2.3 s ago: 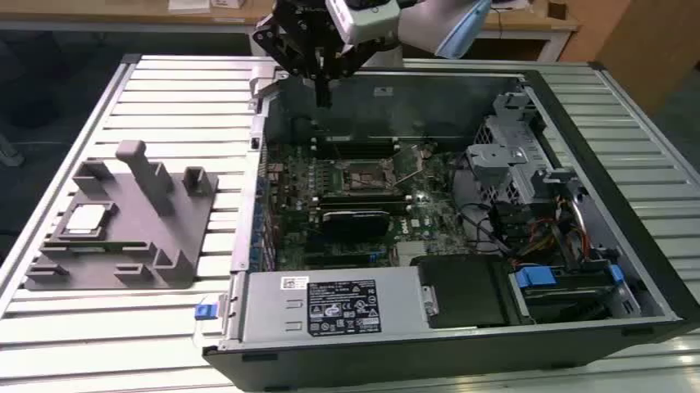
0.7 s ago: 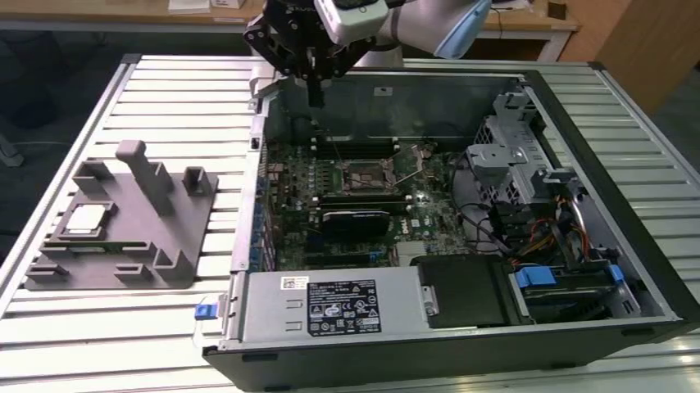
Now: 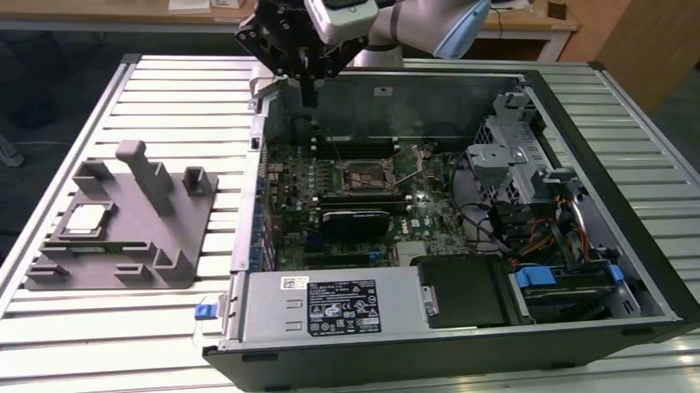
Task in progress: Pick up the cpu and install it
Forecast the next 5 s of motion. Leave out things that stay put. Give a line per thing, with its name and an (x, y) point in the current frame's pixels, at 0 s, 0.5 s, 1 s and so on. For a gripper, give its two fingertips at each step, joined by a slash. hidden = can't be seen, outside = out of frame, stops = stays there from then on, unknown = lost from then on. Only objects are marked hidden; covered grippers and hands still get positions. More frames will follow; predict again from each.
gripper: (309, 102)/(309, 102) (306, 102)/(305, 102) (302, 102)/(301, 102) (297, 102)/(297, 102) (292, 102)/(291, 102) (287, 102)/(286, 102) (280, 102)/(280, 102) (274, 102)/(273, 102) (266, 102)/(265, 102) (256, 102)/(255, 102) (246, 102)/(245, 102)

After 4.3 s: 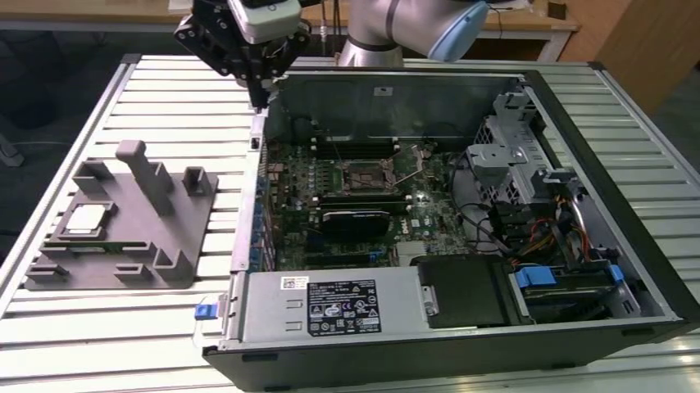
gripper: (260, 102)/(260, 102) (250, 102)/(249, 102) (240, 102)/(240, 102) (231, 102)/(231, 102) (223, 102)/(222, 102) (216, 102)/(215, 102) (210, 102)/(210, 102) (204, 103)/(204, 103) (198, 104)/(198, 104) (190, 107)/(189, 107) (183, 109)/(182, 109)

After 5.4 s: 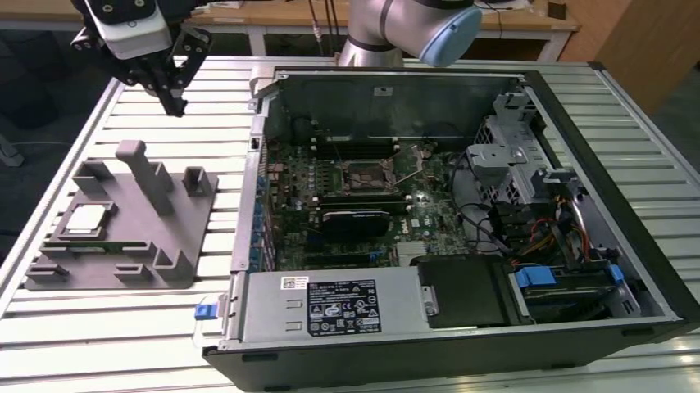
gripper: (177, 111)/(176, 111) (171, 112)/(170, 112) (164, 114)/(164, 114) (158, 118)/(157, 118) (146, 120)/(146, 120) (134, 122)/(133, 122) (122, 125)/(122, 125) (113, 128)/(113, 128) (104, 132)/(104, 132) (97, 135)/(96, 135) (90, 139)/(89, 139)

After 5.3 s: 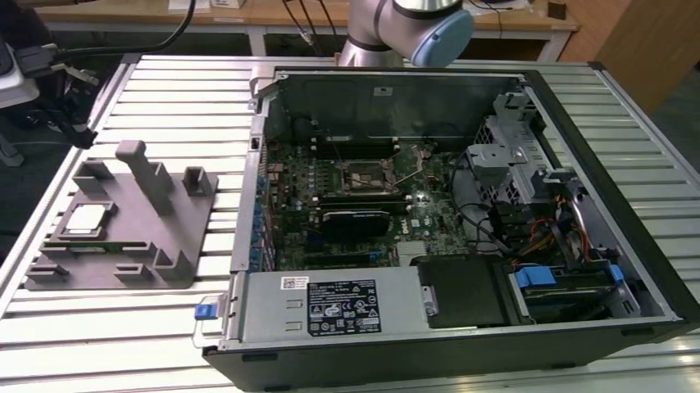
gripper: (88, 142)/(87, 141) (84, 145)/(84, 145) (81, 149)/(81, 149) (78, 152)/(77, 152) (76, 154)/(76, 154) (76, 154)/(76, 154) (76, 155)/(75, 155) (75, 156)/(75, 156) stops

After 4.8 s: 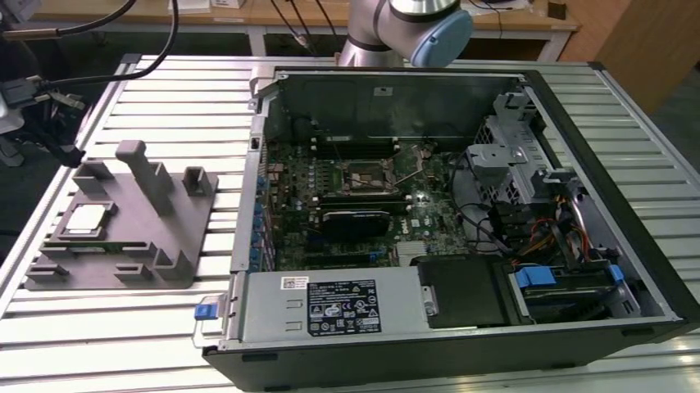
gripper: (76, 160)/(75, 160) (76, 163)/(76, 163) (76, 166)/(76, 166) (75, 169)/(75, 169) (74, 172)/(73, 172) (71, 175)/(71, 175) (70, 178)/(69, 178) (71, 183)/(70, 183) (72, 187)/(71, 187) (73, 191)/(73, 191) (73, 195)/(72, 195)

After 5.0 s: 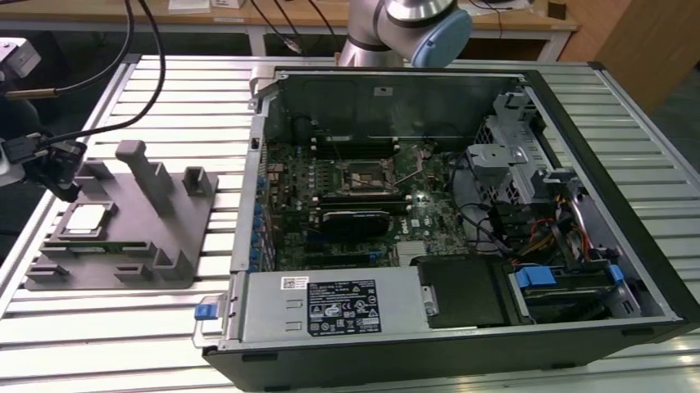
gripper: (73, 195)/(72, 195) (73, 199)/(73, 198) (74, 202)/(73, 202) (75, 206)/(75, 205) (78, 209)/(78, 209) (80, 211)/(80, 211) (82, 212)/(81, 212) stops

